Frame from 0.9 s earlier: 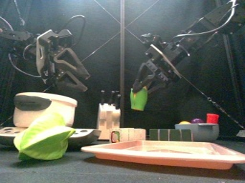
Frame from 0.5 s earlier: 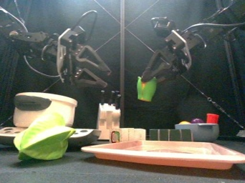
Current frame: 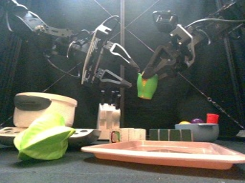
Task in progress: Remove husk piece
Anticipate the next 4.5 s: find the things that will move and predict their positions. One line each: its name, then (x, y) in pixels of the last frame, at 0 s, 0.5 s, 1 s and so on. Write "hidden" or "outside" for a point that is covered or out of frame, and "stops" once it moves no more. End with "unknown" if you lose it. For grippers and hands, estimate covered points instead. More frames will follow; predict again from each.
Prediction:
toy corn cob with green husk: (147, 86) (148, 86) (149, 87) (151, 87) (152, 88) (153, 90) (153, 90) (152, 88) (151, 89) (150, 88)
green husk piece: (140, 85) (141, 86) (141, 90) (141, 95) (141, 98) (140, 100) (139, 99) (138, 98) (138, 99) (131, 96)
robot's left gripper: (122, 69) (126, 71) (130, 74) (128, 77) (121, 86) (114, 87) (113, 84) (124, 87) (128, 93) (121, 90)

